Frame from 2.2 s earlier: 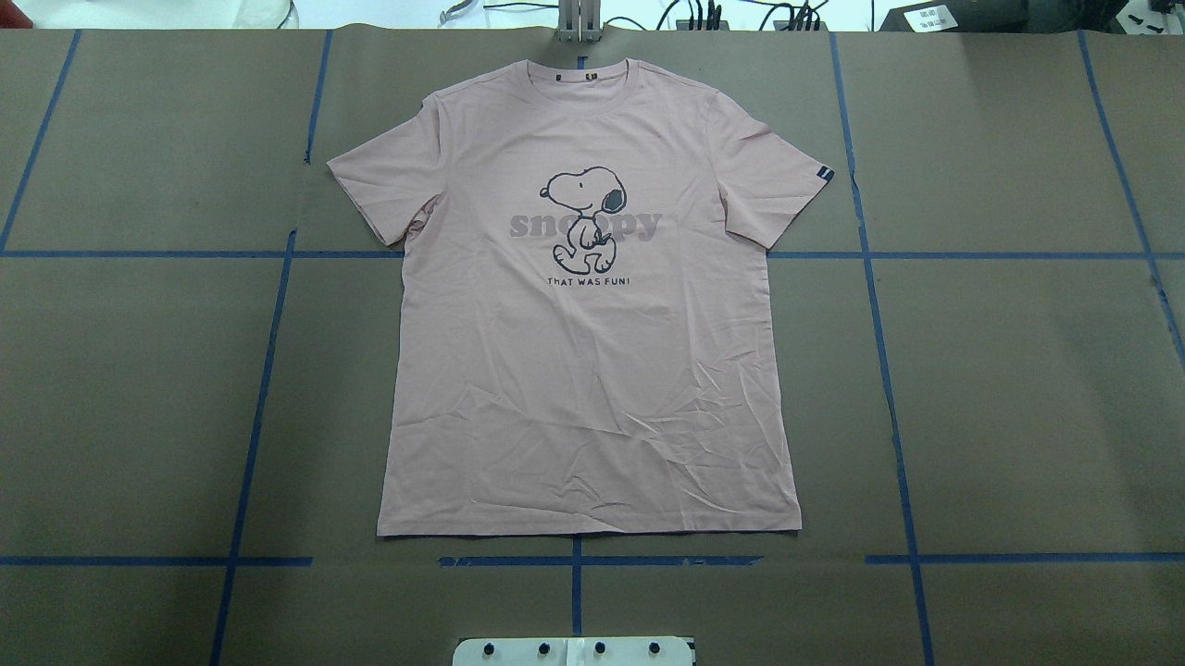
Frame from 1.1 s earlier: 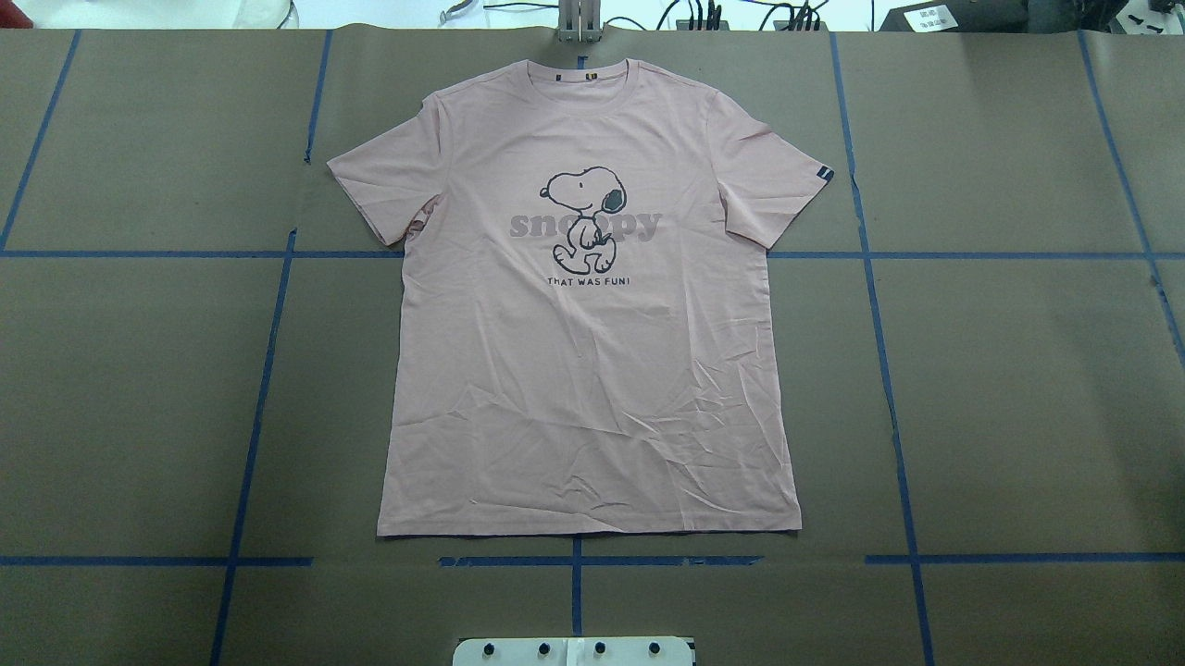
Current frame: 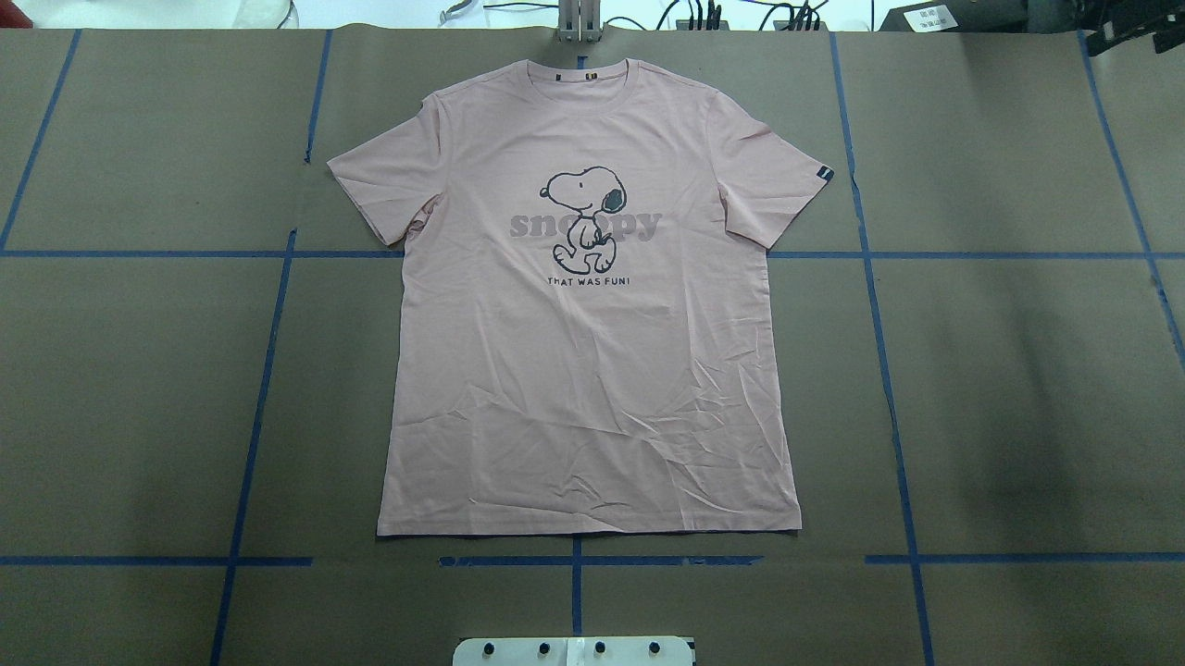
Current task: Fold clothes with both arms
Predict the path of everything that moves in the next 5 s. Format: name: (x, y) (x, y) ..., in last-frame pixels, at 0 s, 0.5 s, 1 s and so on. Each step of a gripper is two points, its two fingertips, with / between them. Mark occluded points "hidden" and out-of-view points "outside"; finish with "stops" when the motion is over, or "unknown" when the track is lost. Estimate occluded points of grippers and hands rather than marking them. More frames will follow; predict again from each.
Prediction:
robot's left gripper: outside outside/(5, 64) stops
robot's right gripper: (1085, 49)/(1149, 46) (927, 74)/(981, 78) (838, 139)/(880, 142) (813, 162)/(850, 165) (814, 168)/(846, 171) (810, 168)/(842, 170) (809, 170)/(837, 172) (821, 173)/(827, 174) (798, 157)/(800, 158) (718, 154)/(720, 155) (695, 160)/(698, 161)

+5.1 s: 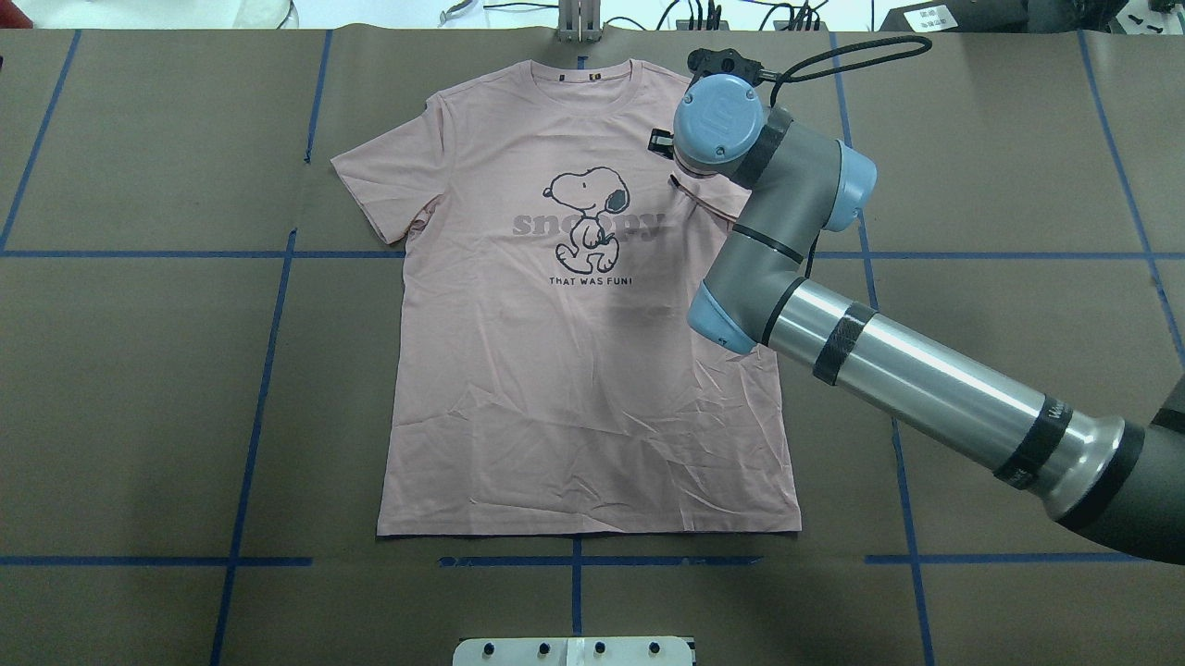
robot's left gripper: outside/(2, 66) (16, 56)/(68, 95) (226, 97)/(278, 117) (334, 131)/(373, 137) (329, 128)/(364, 132) (335, 136)/(368, 141) (337, 143)/(369, 148) (335, 152)/(366, 157) (338, 157)/(363, 160) (347, 164)/(357, 166) (372, 152)/(373, 152)
robot's right gripper: (692, 160)/(700, 162) (676, 120)/(735, 130) (795, 70)/(863, 74) (928, 96)/(997, 92) (951, 109)/(1021, 105) (957, 116)/(1027, 112) stops

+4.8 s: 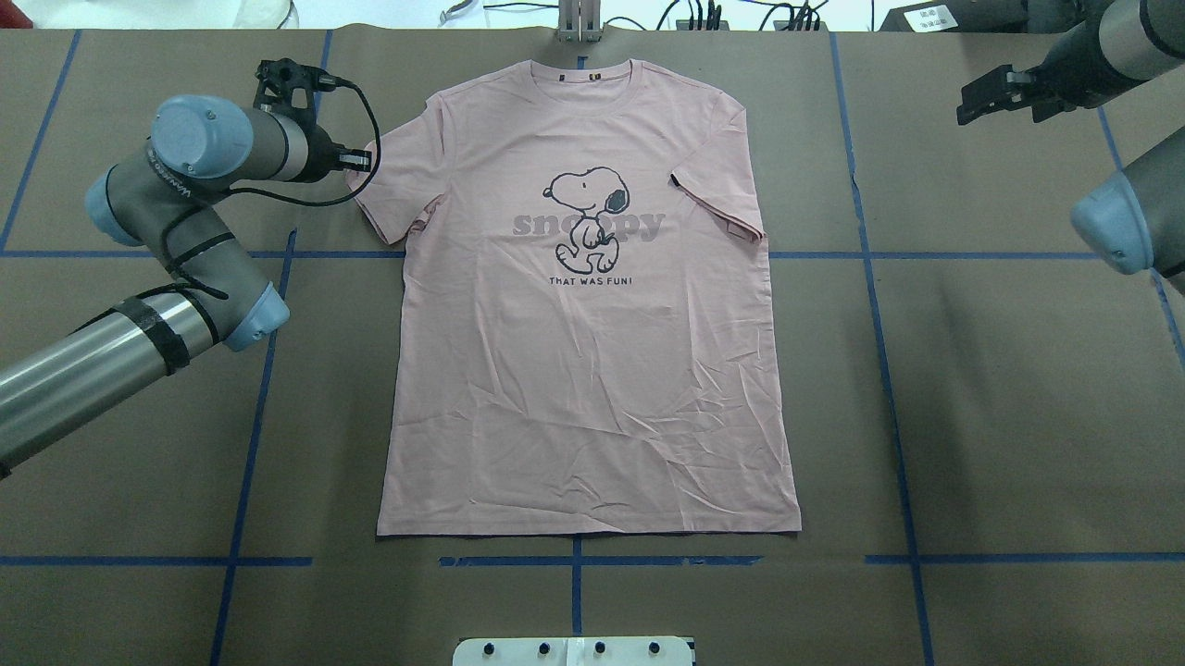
robot's left gripper: (359, 161)/(360, 161) (407, 141)/(408, 141) (477, 156)/(479, 156) (477, 157)/(501, 159) (437, 174)/(506, 181) (401, 269)/(473, 275) (412, 421)/(482, 415) (383, 505)/(436, 497) (373, 518)/(421, 511) (376, 522)/(417, 516) (378, 523)/(413, 518)
robot's right gripper: (961, 118)/(1031, 114) (961, 118)/(1031, 115) (960, 120)/(1030, 116) (947, 125)/(1017, 121) (859, 175)/(928, 181) (791, 340)/(863, 350) (750, 451)/(822, 462) (746, 463)/(818, 473) stops

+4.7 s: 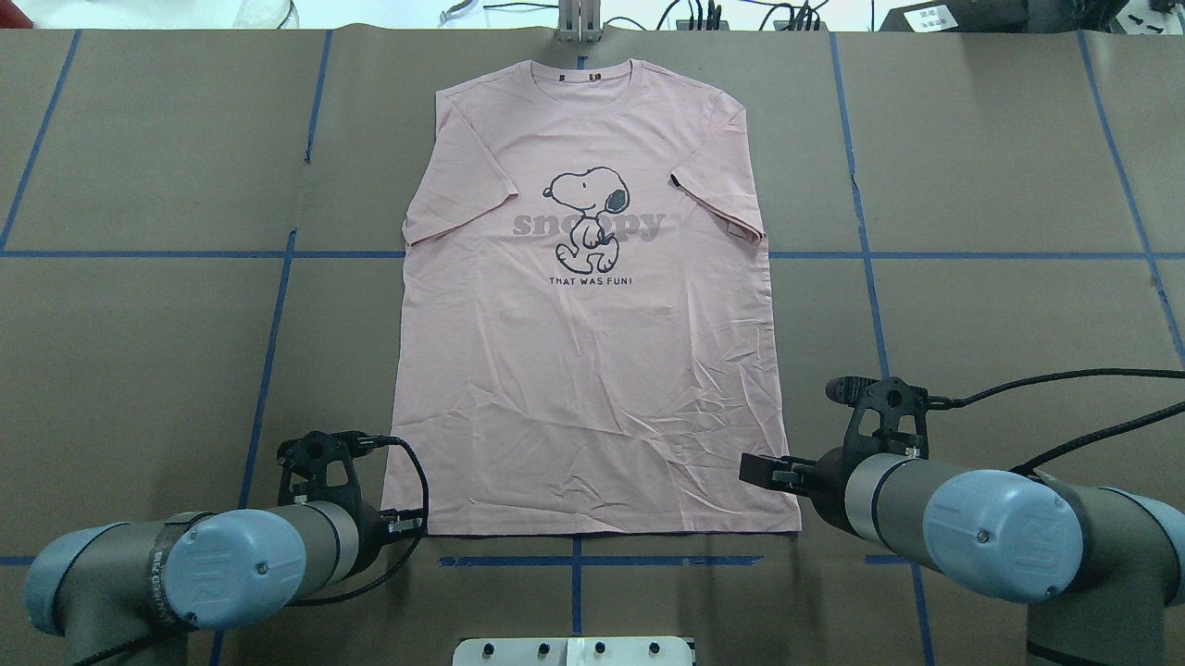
pink Snoopy T-shirt: (589, 309) (589, 309) (589, 309) (589, 309) (590, 309) (592, 309) (592, 309) (592, 309) (593, 309) (594, 317) (591, 385)
robot's left gripper: (376, 522)/(416, 517) (378, 524)/(412, 519) (383, 529)/(410, 526) (400, 529)/(401, 529) (407, 528)/(408, 528) (423, 528)/(425, 528) (428, 529)/(428, 529) (428, 529)/(429, 529) (429, 528)/(430, 528) (428, 536)/(429, 536) (361, 597)/(363, 597)
robot's right gripper: (751, 463)/(823, 473) (755, 463)/(827, 473) (755, 462)/(828, 473) (755, 463)/(828, 473) (763, 484)/(825, 497) (775, 501)/(822, 512) (773, 513)/(819, 522) (772, 520)/(811, 527) (788, 521)/(790, 521) (794, 513)/(795, 513) (865, 547)/(867, 547)

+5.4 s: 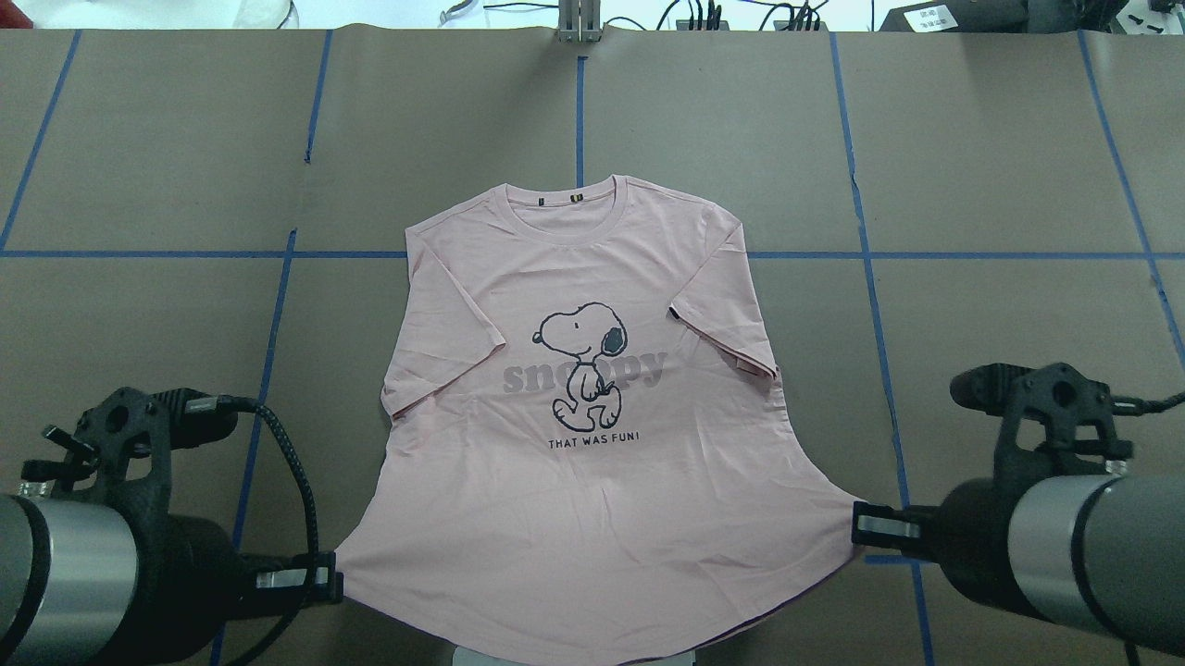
pink Snoopy T-shirt: (587, 446) (583, 352) (581, 325) (580, 324) stops
robot's left gripper: (337, 583)/(338, 583) (364, 422)/(366, 422) (371, 305)/(372, 305) (389, 251)/(390, 251) (391, 230)/(393, 230) (392, 224)/(393, 224) (395, 221)/(396, 221) (372, 224)/(394, 227) (324, 253)/(391, 260) (365, 374)/(411, 370) (391, 421)/(421, 419)
robot's right gripper: (869, 529)/(871, 529) (795, 374)/(797, 374) (779, 252)/(781, 252) (752, 215)/(753, 216) (738, 202)/(739, 202) (749, 194)/(750, 194) (748, 190)/(749, 190) (730, 192)/(763, 193) (759, 199)/(826, 194) (780, 210)/(848, 204) (781, 210)/(850, 204)

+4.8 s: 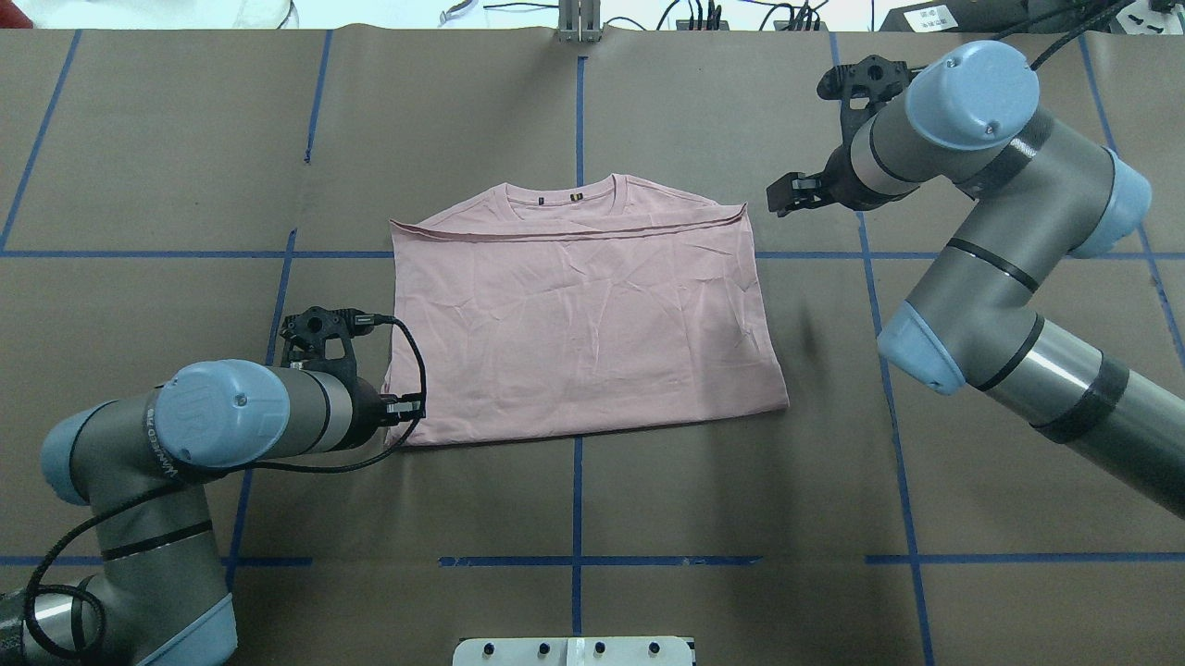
pink Snoopy T-shirt: (581, 314) (581, 314) (578, 314) (556, 310) (514, 279) (459, 242) (442, 237) stops
robot's left gripper: (388, 410)/(418, 407) (391, 430)/(418, 428) (394, 429)/(394, 429) (349, 374)/(349, 374) (310, 210)/(310, 210) (277, 118)/(279, 119) (246, 113)/(293, 135) (232, 117)/(293, 144) stops
robot's right gripper: (781, 210)/(849, 204) (782, 211)/(851, 205) (783, 211)/(851, 205) (785, 212)/(854, 206) (789, 211)/(858, 207) (780, 213)/(848, 211) (659, 211)/(720, 223) (589, 218)/(628, 230) (578, 238)/(609, 246) (584, 252)/(611, 257) (589, 257)/(603, 259)

